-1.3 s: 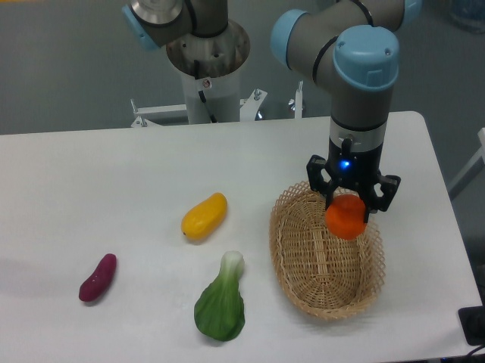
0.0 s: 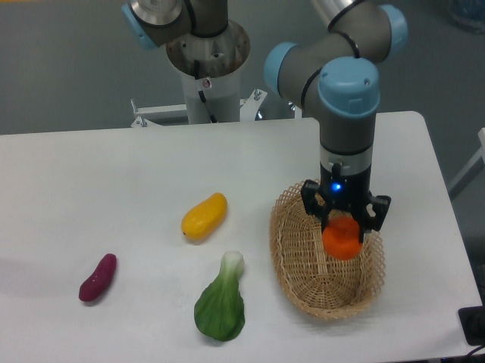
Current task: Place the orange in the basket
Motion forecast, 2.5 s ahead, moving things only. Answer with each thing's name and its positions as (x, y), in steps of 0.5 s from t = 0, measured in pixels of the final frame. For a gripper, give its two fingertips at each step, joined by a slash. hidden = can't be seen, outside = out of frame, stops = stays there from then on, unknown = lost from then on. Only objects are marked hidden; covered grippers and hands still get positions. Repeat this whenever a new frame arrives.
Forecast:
orange: (342, 239) (341, 265) (328, 267) (322, 265) (320, 263) (318, 262)
gripper: (355, 236)/(329, 229) (360, 269)/(335, 262) (342, 269)/(318, 261) (335, 266)/(310, 257) (344, 267)/(303, 253) (356, 266)/(313, 253)

